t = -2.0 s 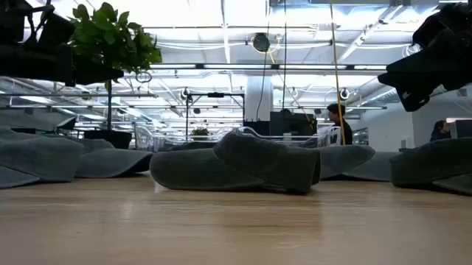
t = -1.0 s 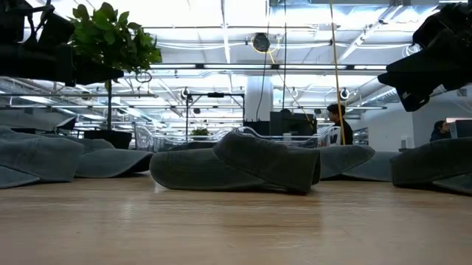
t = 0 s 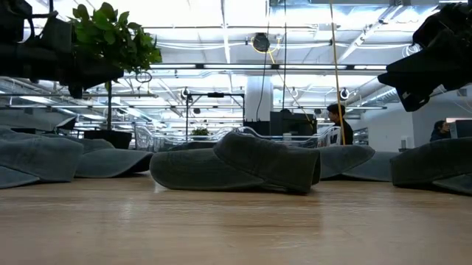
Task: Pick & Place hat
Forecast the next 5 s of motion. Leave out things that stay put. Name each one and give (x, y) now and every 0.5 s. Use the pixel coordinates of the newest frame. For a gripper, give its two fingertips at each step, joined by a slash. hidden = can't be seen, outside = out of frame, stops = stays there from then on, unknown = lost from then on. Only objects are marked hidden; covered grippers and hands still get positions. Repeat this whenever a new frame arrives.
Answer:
robot's left gripper: (127, 74)/(127, 71) (127, 75)/(127, 69) (125, 55)/(122, 39) (129, 22)/outside (131, 17)/outside (98, 12)/outside outside outside outside outside outside

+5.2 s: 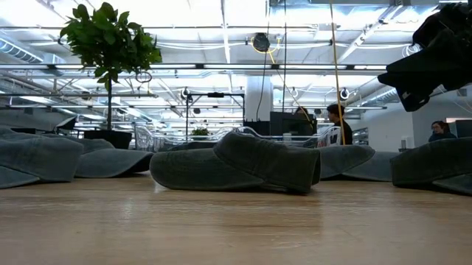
grey baseball cap: (28, 158) (32, 156) (36, 154) (39, 151) (32, 153) (29, 142) (93, 91) (156, 40) (194, 26) (216, 24) (229, 22)
robot's right gripper: (387, 75)/(381, 82) (387, 75)/(381, 82) (387, 75)/(381, 82) (387, 75)/(381, 83) (387, 75)/(381, 83) (387, 75)/(381, 83) (387, 75)/(381, 83) (387, 75)/(381, 83) (387, 75)/(381, 83) (387, 76)/(381, 83) (383, 51)/(378, 61)

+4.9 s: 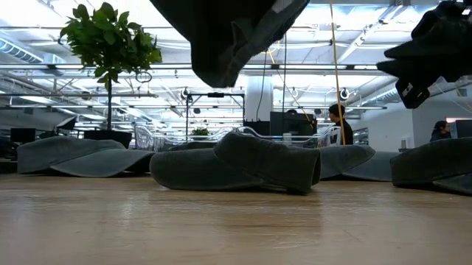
grey baseball cap: (227, 22) (235, 18) (248, 11) (265, 8) (271, 5) (281, 3) (291, 1) hidden hidden hidden hidden
robot's right gripper: (384, 58)/(379, 68) (383, 48)/(377, 59) (371, 23)/(367, 35) outside outside outside outside outside outside outside outside

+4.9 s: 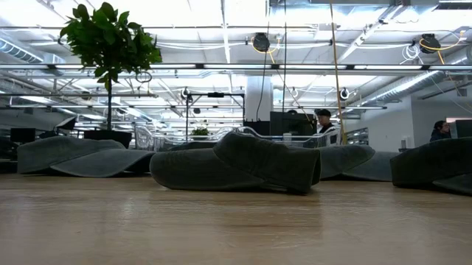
grey baseball cap: hidden hidden hidden hidden (285, 15) (290, 26) (297, 40) (304, 54) (308, 79) (310, 100) (303, 108)
robot's right gripper: outside outside outside outside outside outside (292, 5)/(292, 5) (298, 29)/(298, 29) (302, 59)/(302, 59) (295, 75)/(295, 75) (294, 89)/(294, 89)

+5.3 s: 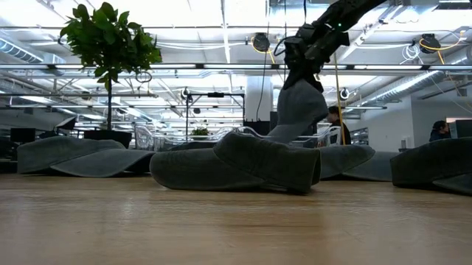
grey baseball cap: (299, 113) (304, 118) (308, 125) (308, 128) (308, 128) (308, 129) (310, 130) (313, 133) stops
robot's right gripper: (285, 86)/(285, 86) (294, 91)/(294, 91) (303, 109)/(304, 111) (306, 81)/(312, 87) (286, 73)/(287, 75) (271, 106)/(271, 106) (298, 127)/(298, 127) (317, 128)/(317, 128) (310, 106)/(310, 106) (333, 66)/(333, 66) (348, 49)/(348, 49)

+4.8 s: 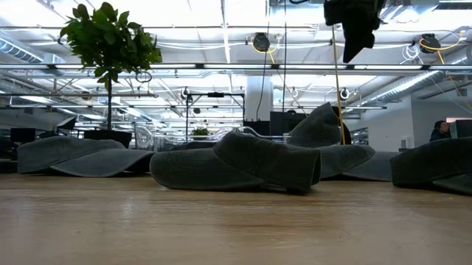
grey baseball cap: (350, 163) (350, 163) (350, 163) (350, 163) (350, 163) (350, 163) (347, 162) (343, 162) (337, 151) (323, 101) (307, 31)
robot's right gripper: (345, 57)/(345, 57) (357, 37)/(357, 37) (377, 40)/(376, 43) (374, 53)/(386, 60) (399, 96)/(420, 106) (405, 134)/(430, 144) (399, 154)/(427, 169) (389, 147)/(390, 149) (377, 131)/(377, 131) (363, 62)/(363, 62) outside

